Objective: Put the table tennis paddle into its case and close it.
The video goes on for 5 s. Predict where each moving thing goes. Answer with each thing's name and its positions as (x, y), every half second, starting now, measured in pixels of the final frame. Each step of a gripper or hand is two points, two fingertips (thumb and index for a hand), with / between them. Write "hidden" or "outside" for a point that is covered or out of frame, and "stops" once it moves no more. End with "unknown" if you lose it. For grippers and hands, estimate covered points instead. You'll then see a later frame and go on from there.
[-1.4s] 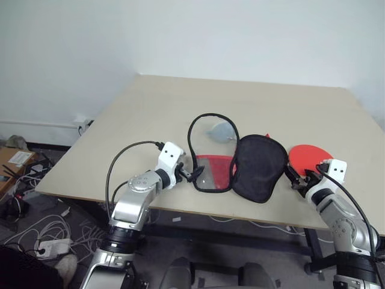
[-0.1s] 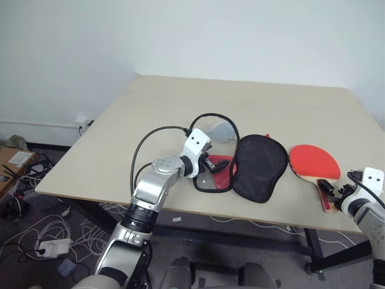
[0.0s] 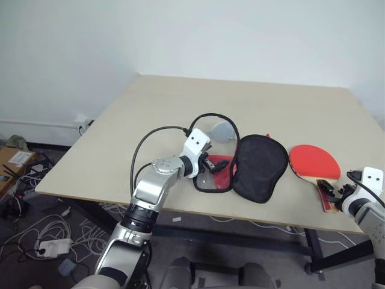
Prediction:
red table tennis paddle: (315, 169) (314, 169) (313, 169) (311, 165) (305, 155) (303, 141) (307, 134) (298, 137) (289, 142) (279, 137) (267, 134)
left gripper: (229, 161)/(226, 165) (228, 161)/(225, 165) (226, 161)/(224, 165) (225, 160)/(223, 164) (225, 156)/(223, 160) (224, 151)/(222, 155) (223, 149)/(220, 153) (222, 148)/(219, 152) (221, 148)/(218, 152) (218, 146)/(215, 150) (205, 142)/(203, 146)
right gripper: (318, 180)/(339, 189) (315, 182)/(333, 188) (312, 184)/(326, 188) (308, 180)/(319, 182) (302, 170)/(310, 168) (297, 156)/(306, 155) (298, 149)/(307, 149) (289, 145)/(298, 146) (281, 144)/(290, 145) (273, 139)/(281, 141) (262, 136)/(270, 138)

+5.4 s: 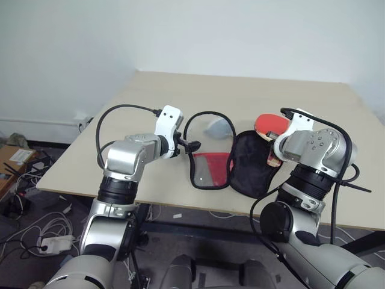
red table tennis paddle: (273, 134) (249, 146) (248, 147) (251, 153) (252, 158) (250, 157) (250, 157) (250, 156) (252, 156) stops
red and black paddle case: (232, 157) (227, 160) (224, 164) (222, 166) (223, 166) (224, 165) (226, 163) (227, 160) (227, 158) stops
left gripper: (201, 143)/(199, 147) (207, 144)/(205, 148) (211, 144)/(209, 149) (214, 145)/(212, 149) (216, 145)/(214, 149) (217, 145)/(214, 149) (216, 145)/(214, 149) (216, 144)/(213, 149) (213, 143)/(210, 148) (210, 142)/(207, 147) (192, 137)/(189, 141)
right gripper: (267, 134)/(276, 136) (247, 154)/(255, 155) (247, 156)/(255, 158) (252, 166)/(259, 164) (253, 167)/(259, 167) (249, 162)/(256, 165) (247, 164)/(253, 164) (245, 169)/(251, 162) (245, 155)/(251, 152) (250, 152)/(254, 152) (264, 164)/(268, 164)

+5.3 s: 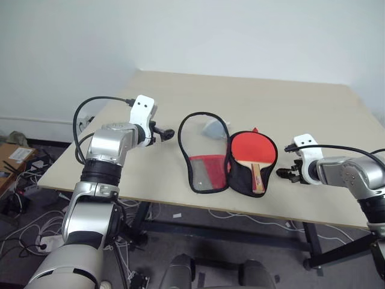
red and black paddle case: (227, 157) (229, 156) (231, 154) (241, 156) (252, 161) stops
left gripper: (174, 131)/(173, 135) (188, 138)/(186, 142) (204, 145)/(203, 149) (224, 148)/(223, 151) (232, 145)/(230, 148) (229, 147)/(227, 151) (232, 154)/(228, 160) (238, 157)/(233, 165) (247, 160)/(242, 168) (247, 163)/(244, 167) (244, 166)/(241, 169)
right gripper: (276, 172)/(280, 172) (273, 150)/(284, 150) (276, 122)/(294, 120) (279, 107)/(299, 107) (279, 108)/(299, 109) (273, 120)/(293, 119) (272, 123)/(292, 121) (270, 124)/(290, 123) (269, 125)/(289, 124) (267, 135)/(286, 134) (269, 146)/(284, 146)

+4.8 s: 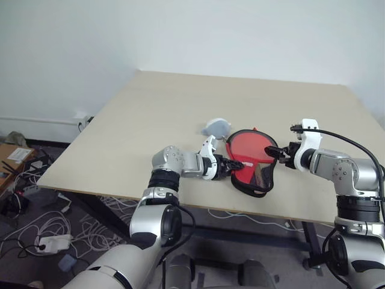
red table tennis paddle: (253, 155) (254, 156) (256, 161) (261, 168) (269, 175) (268, 179) stops
red and black paddle case: (253, 161) (253, 162) (255, 167) (260, 174) (268, 183) (267, 187) (265, 188) stops
gray and white plush keychain: (217, 128) (218, 129) (220, 134) (221, 141) (223, 150) (224, 151) stops
left gripper: (244, 164)/(242, 167) (243, 168)/(241, 171) (244, 176)/(242, 179) (252, 185)/(249, 188) (264, 198)/(261, 201) (265, 201)/(260, 204) (249, 191)/(245, 194) (229, 163)/(226, 167) (220, 138)/(217, 142) (222, 137)/(219, 143) (227, 143)/(223, 149)
right gripper: (265, 149)/(281, 149) (275, 143)/(287, 143) (277, 140)/(288, 140) (275, 140)/(285, 140) (273, 141)/(282, 141) (273, 141)/(281, 141) (273, 139)/(281, 139) (263, 151)/(271, 151) (255, 159)/(260, 158) stops

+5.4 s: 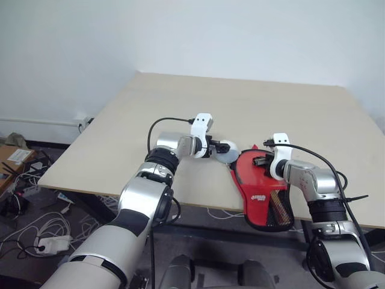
gray and white plush keychain: (226, 152) (228, 151) (227, 152) (224, 149) (221, 141) (223, 137) (226, 134) (227, 132) (228, 131) (231, 130) (236, 129)
left gripper: (230, 147)/(226, 154) (235, 149)/(230, 156) (231, 150)/(227, 156) (226, 147)/(224, 153) (224, 139)/(223, 145) (225, 135)/(225, 140) (228, 131)/(227, 137) (230, 129)/(229, 135) (229, 129)/(229, 134) (232, 127)/(232, 133) (238, 126)/(238, 131)
right gripper: (253, 160)/(257, 158) (253, 160)/(257, 158) (253, 160)/(257, 158) (247, 162)/(251, 160) (242, 165)/(246, 162) (241, 167)/(245, 164) (242, 170)/(245, 166) (242, 172)/(245, 168) (243, 175)/(246, 171) (244, 178)/(247, 174) (243, 179)/(246, 175)

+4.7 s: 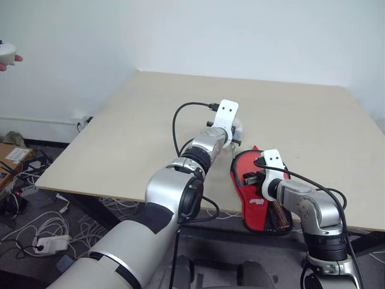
gray and white plush keychain: (232, 129) (239, 129) (242, 129) (244, 129) hidden hidden hidden (235, 141) stops
white VR controller: (4, 52) (8, 67) (8, 84) (6, 100) (13, 98) hidden hidden hidden hidden hidden hidden
left gripper: (233, 126)/(233, 132) (241, 125)/(241, 131) (244, 125)/(244, 131) (248, 125)/(248, 131) (244, 123)/(245, 128) (247, 126)/(244, 128) (252, 130)/(243, 127) (239, 136)/(227, 131) (248, 169)/(237, 155) (265, 181)/(254, 169) (262, 175)/(256, 170)
right gripper: (244, 179)/(247, 175) (243, 179)/(246, 175) (243, 179)/(246, 174) (243, 179)/(246, 174) (242, 179)/(245, 174) (241, 177)/(244, 172) (240, 174)/(243, 169) (247, 164)/(251, 161) (256, 150)/(260, 149) (260, 133)/(265, 132) (244, 117)/(249, 116)
human hand: (4, 67)/(22, 58) (11, 83)/(28, 73) (12, 100)/(31, 87) (11, 117)/(32, 102) (16, 116)/(38, 101) outside outside outside outside outside outside

